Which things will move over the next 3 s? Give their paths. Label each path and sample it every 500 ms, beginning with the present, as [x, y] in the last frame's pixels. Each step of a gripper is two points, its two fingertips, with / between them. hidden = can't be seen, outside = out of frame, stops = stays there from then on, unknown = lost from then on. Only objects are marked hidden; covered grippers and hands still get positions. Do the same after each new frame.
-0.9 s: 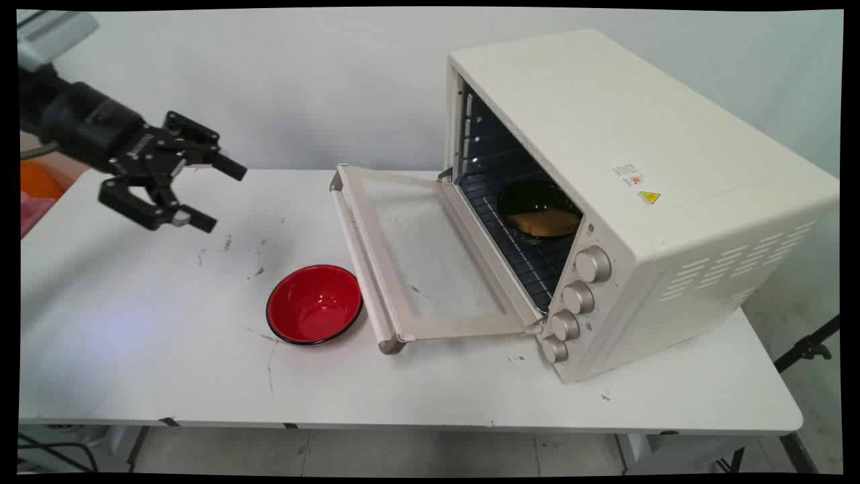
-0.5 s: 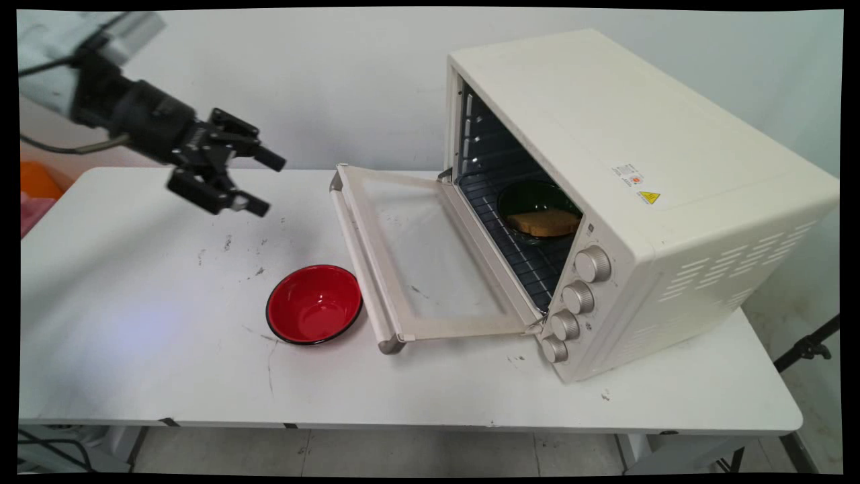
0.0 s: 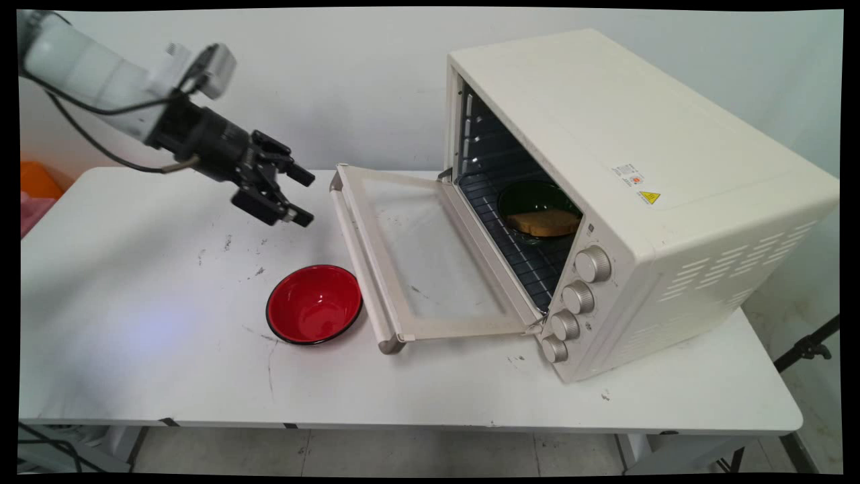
toaster oven glass door: [425, 253] [425, 253] [425, 253] [425, 253] [425, 253] [431, 243] [452, 221]
black robot gripper: [312, 180]/[310, 221] [317, 199]/[320, 237] [327, 216]/[328, 239] [338, 232]/[335, 240] [347, 243]/[344, 248] [369, 234]/[366, 238] [394, 201]/[392, 206]

